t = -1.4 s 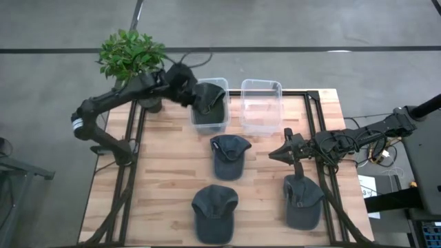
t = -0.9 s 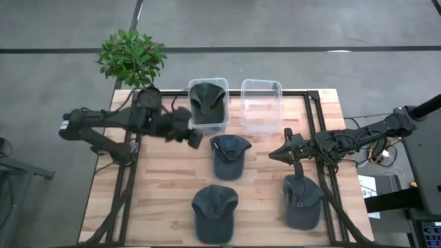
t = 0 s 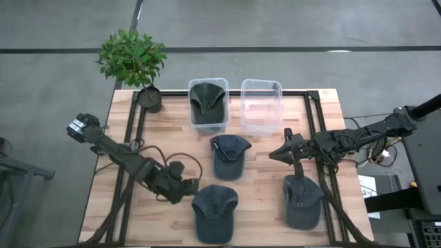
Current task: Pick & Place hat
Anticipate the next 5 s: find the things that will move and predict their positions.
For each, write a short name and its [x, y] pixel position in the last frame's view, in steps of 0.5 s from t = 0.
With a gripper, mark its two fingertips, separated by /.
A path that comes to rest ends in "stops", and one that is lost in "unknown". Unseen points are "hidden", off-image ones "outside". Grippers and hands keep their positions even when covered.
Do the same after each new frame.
navy baseball cap: [215, 214] [215, 214] [215, 214] [215, 214] [221, 209] [221, 185] [208, 194] [203, 208] [223, 136] [225, 127] [226, 118]
robot's left gripper: [187, 190]/[194, 190] [187, 209]/[195, 210] [192, 216]/[199, 217] [197, 220]/[204, 221] [207, 210]/[207, 210] [211, 184]/[211, 184] [210, 181]/[210, 181] [200, 194]/[200, 194] [217, 143]/[217, 143] [219, 125]/[219, 125] [218, 120]/[218, 120]
robot's right gripper: [269, 157]/[269, 156] [269, 157]/[269, 156] [269, 157]/[269, 156] [269, 157]/[269, 156] [269, 157]/[269, 156] [269, 157]/[269, 156] [269, 157]/[269, 156] [269, 157]/[269, 156] [271, 156]/[271, 154] [269, 152]/[267, 143] [254, 129]/[257, 120]

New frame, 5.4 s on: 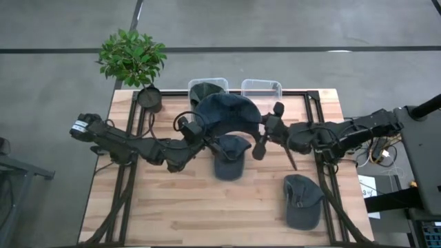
navy baseball cap: [227, 116] [229, 115] [241, 116] [270, 131] [279, 141] [255, 113] [257, 105] [258, 98] [259, 94] [260, 97] [261, 99]
robot's left gripper: [218, 120]/[218, 120] [218, 120]/[220, 121] [223, 132]/[225, 134] [217, 145]/[219, 149] [212, 146]/[213, 149] [210, 145]/[211, 148] [200, 139]/[201, 142] [180, 130]/[182, 133] [171, 126]/[172, 129] [173, 130]/[173, 133] [173, 130]/[173, 133]
robot's right gripper: [242, 124]/[246, 117] [244, 119]/[244, 119] [259, 107]/[259, 107] [277, 130]/[277, 130] [292, 151]/[292, 151] [262, 113]/[262, 113] [263, 92]/[263, 92] [263, 92]/[263, 92] [273, 93]/[273, 93] [272, 96]/[272, 96] [269, 97]/[273, 97]

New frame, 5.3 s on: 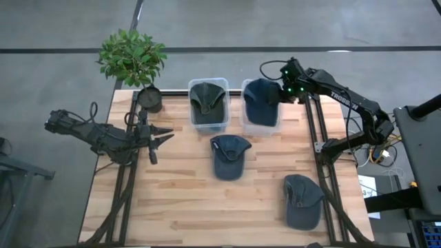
robot's left gripper: [173, 130]/[173, 133] [172, 130]/[173, 134] [173, 131]/[173, 134] [174, 138]/[174, 142] [178, 138]/[178, 141] [199, 150]/[199, 153] [212, 157]/[212, 160] stops
robot's right gripper: [272, 101]/[276, 101] [273, 100]/[277, 101] [272, 114]/[274, 113] [283, 151]/[284, 151] [293, 176]/[294, 175] [316, 194]/[316, 194] [321, 206]/[321, 205] [321, 217]/[323, 216] [317, 216]/[322, 215] [314, 217]/[321, 215] [318, 222]/[325, 219]

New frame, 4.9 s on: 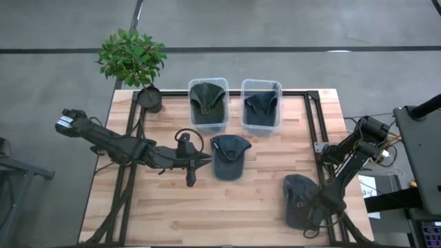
navy baseball cap with buckle: [303, 202] [302, 201] [296, 198] [278, 194] [269, 193] [264, 192] [267, 189] [270, 186] [274, 183] [311, 215] [312, 212]
robot's right gripper: [318, 223]/[325, 220] [315, 220]/[322, 217] [305, 216]/[312, 213] [288, 211]/[295, 208] [280, 206]/[286, 203] [278, 202]/[280, 201] [282, 202]/[282, 202] [291, 186]/[291, 186] [294, 187]/[294, 187] [313, 206]/[313, 206] [321, 210]/[320, 209]

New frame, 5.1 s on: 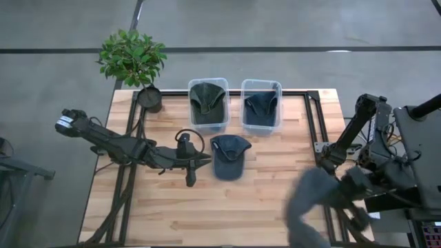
navy baseball cap with buckle: [310, 210] [276, 181] [272, 146] [275, 111] [276, 79] [260, 89] [260, 98] [260, 102] stops
robot's right gripper: [311, 200]/[311, 200] [291, 183]/[291, 183] [284, 155]/[284, 155] [294, 120]/[294, 120] [289, 97]/[289, 97] [276, 99]/[276, 99] [274, 106]/[274, 106] [273, 108]/[275, 108] [273, 109]/[277, 109] [272, 96]/[274, 96] [269, 97]/[269, 97]

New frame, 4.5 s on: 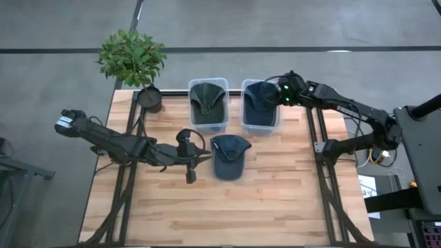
robot's left gripper: [210, 153]/[211, 156] [209, 153]/[210, 156] [209, 153]/[210, 156] [209, 153]/[210, 156] [209, 153]/[210, 156] [212, 161]/[213, 164] [217, 163]/[218, 165] [215, 160]/[217, 161] [215, 162]/[217, 162] [215, 157]/[217, 157] [215, 157]/[217, 157]
robot's right gripper: [272, 96]/[274, 96] [269, 97]/[269, 97] [268, 100]/[269, 100] [268, 106]/[269, 106] [272, 147]/[272, 146] [283, 170]/[283, 170] [292, 166]/[292, 166] [297, 155]/[297, 155] [287, 155]/[287, 154] stops

